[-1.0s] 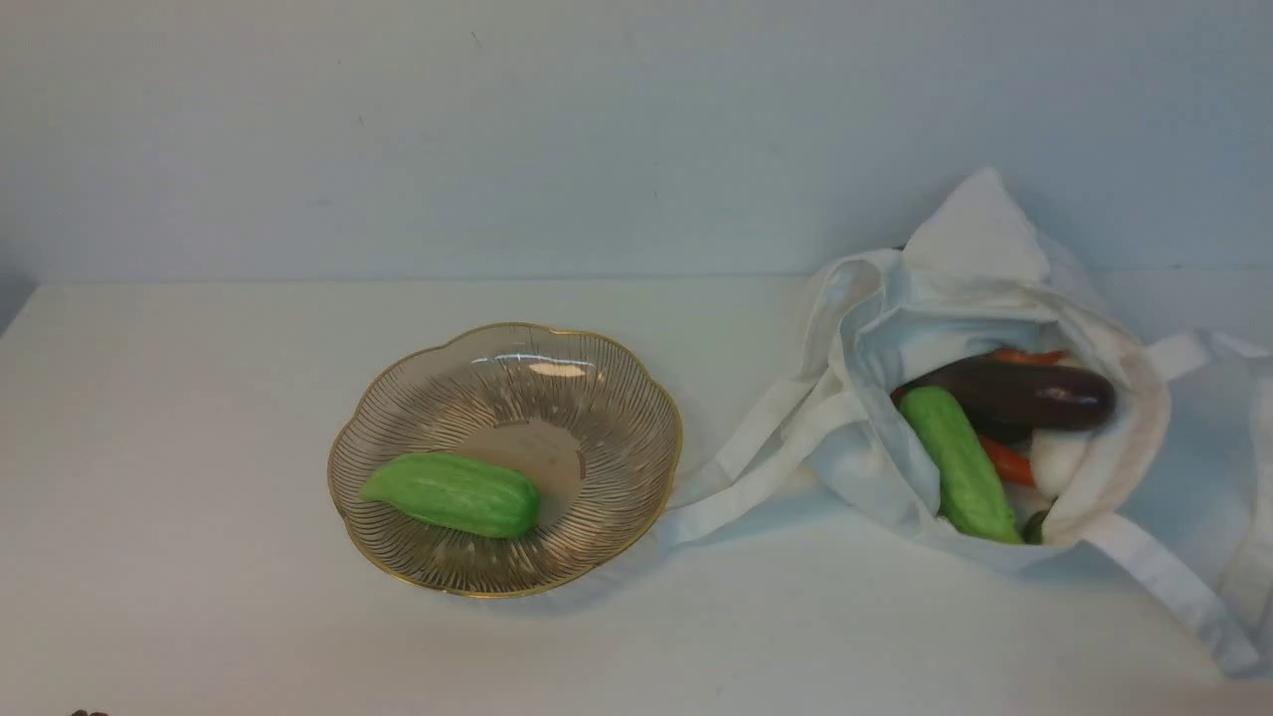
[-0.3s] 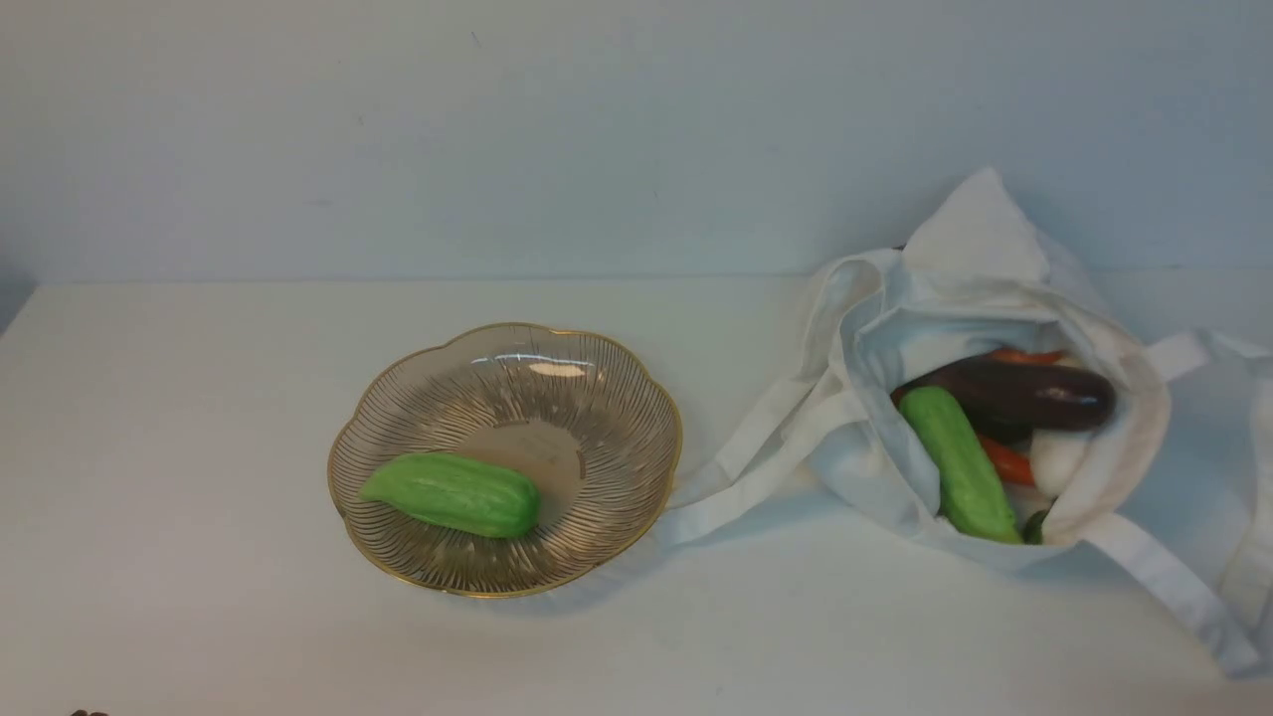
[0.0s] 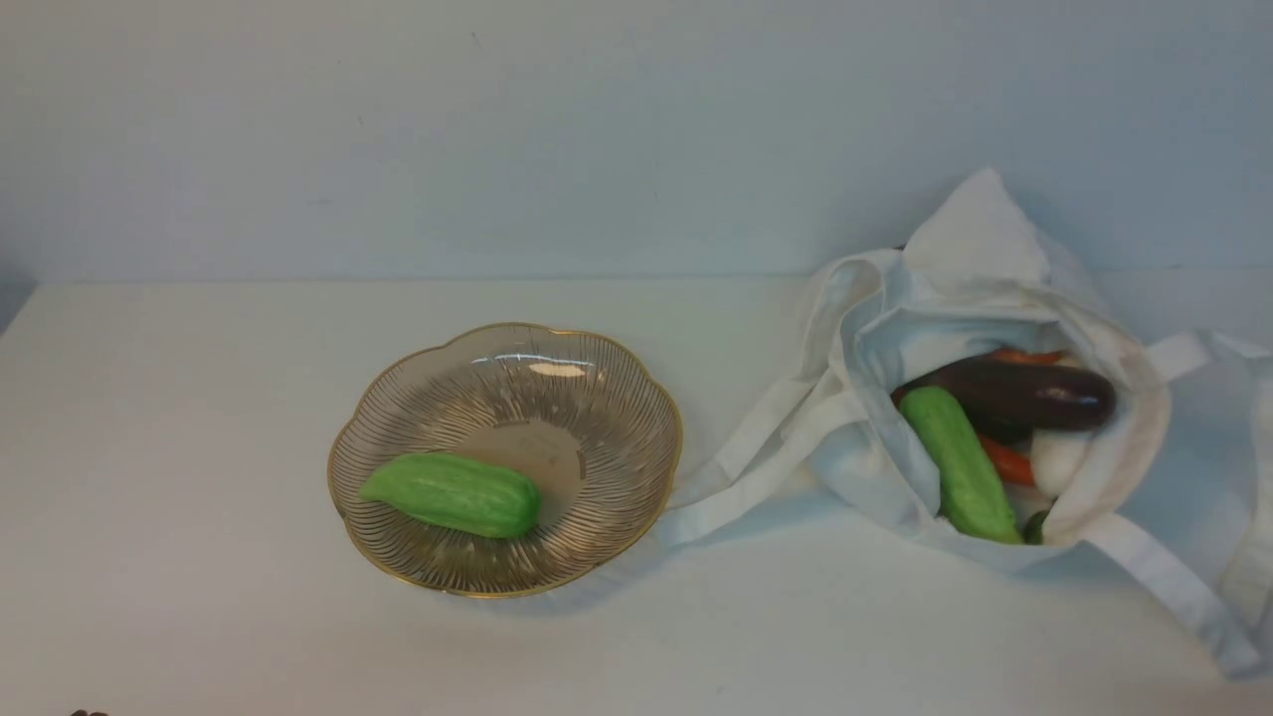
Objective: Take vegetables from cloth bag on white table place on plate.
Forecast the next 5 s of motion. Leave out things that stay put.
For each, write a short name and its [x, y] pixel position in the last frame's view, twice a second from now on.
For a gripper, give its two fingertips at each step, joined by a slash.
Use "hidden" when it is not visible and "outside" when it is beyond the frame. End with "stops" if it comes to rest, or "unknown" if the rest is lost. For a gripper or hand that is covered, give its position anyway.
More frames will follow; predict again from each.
light green gourd: [963, 467] [963, 467] [963, 467] [963, 467] [963, 467] [965, 467] [1048, 296] [833, 336] [618, 376] [450, 409] [465, 414]
dark purple eggplant: [1010, 394] [1010, 394] [1010, 394] [1010, 394] [1010, 394] [1006, 390] [969, 453] stops
robot's right gripper: outside outside outside [1205, 450]/[1206, 450] [972, 449]/[1019, 439] [938, 490]/[992, 477] [1021, 323]/[1089, 309] [629, 316]/[685, 288] [547, 422]/[614, 394] [679, 212]/[692, 205] outside

